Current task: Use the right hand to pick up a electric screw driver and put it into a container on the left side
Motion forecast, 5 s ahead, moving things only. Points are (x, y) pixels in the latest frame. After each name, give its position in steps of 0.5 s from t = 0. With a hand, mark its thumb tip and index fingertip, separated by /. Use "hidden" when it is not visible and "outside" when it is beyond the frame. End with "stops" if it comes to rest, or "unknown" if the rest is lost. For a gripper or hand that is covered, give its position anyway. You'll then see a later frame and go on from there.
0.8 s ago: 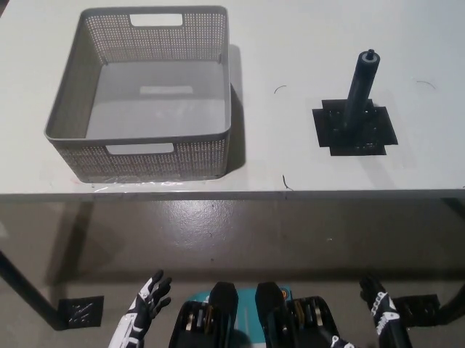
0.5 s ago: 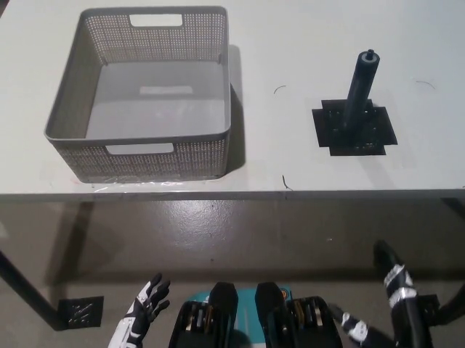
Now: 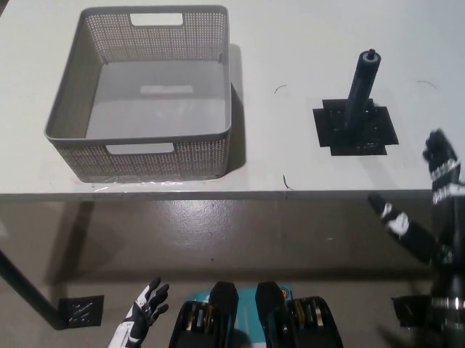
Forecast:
black electric screwdriver: (361, 91) (361, 91) (361, 91) (361, 91) (361, 91) (361, 91) (358, 91) (355, 86) (344, 55) (277, 11) (188, 13)
left robot hand: (145, 307)/(159, 278) (145, 307)/(159, 278) (144, 310)/(158, 281) (146, 308)/(160, 280) (149, 306)/(162, 278) (150, 302)/(163, 274) (151, 295)/(165, 268) (153, 289)/(166, 261) stops
right robot hand: (371, 196)/(438, 130) (380, 130)/(440, 80) (362, 104)/(415, 64) (347, 89)/(392, 66) (336, 88)/(377, 73) (327, 75)/(360, 65) (333, 77)/(349, 65) (340, 76)/(342, 61) (325, 41)/(327, 28) (250, 0)/(259, 0) (157, 4)/(171, 0)

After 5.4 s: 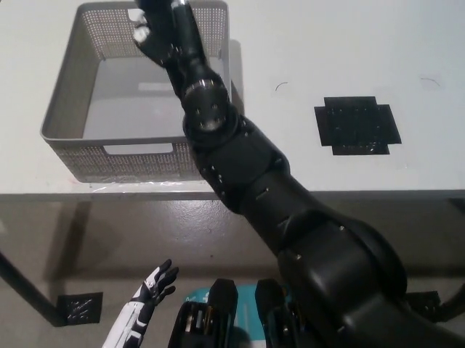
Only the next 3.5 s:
black electric screwdriver: (164, 41) (198, 73) (197, 90) (190, 98) (186, 102) (192, 102) (208, 101) (216, 101)
left robot hand: (157, 286)/(171, 260) (160, 284)/(174, 257) (163, 282)/(177, 255) (166, 281)/(181, 254) (168, 282)/(183, 255) (164, 287)/(178, 260) (152, 286)/(165, 260) (147, 283)/(160, 257)
right robot hand: (138, 20)/(150, 2) (177, 56)/(189, 33) (173, 53)/(202, 21) (191, 31)/(236, 9) (237, 30)/(293, 11) (353, 152)/(407, 93) (355, 273)/(402, 216) (333, 307)/(368, 255)

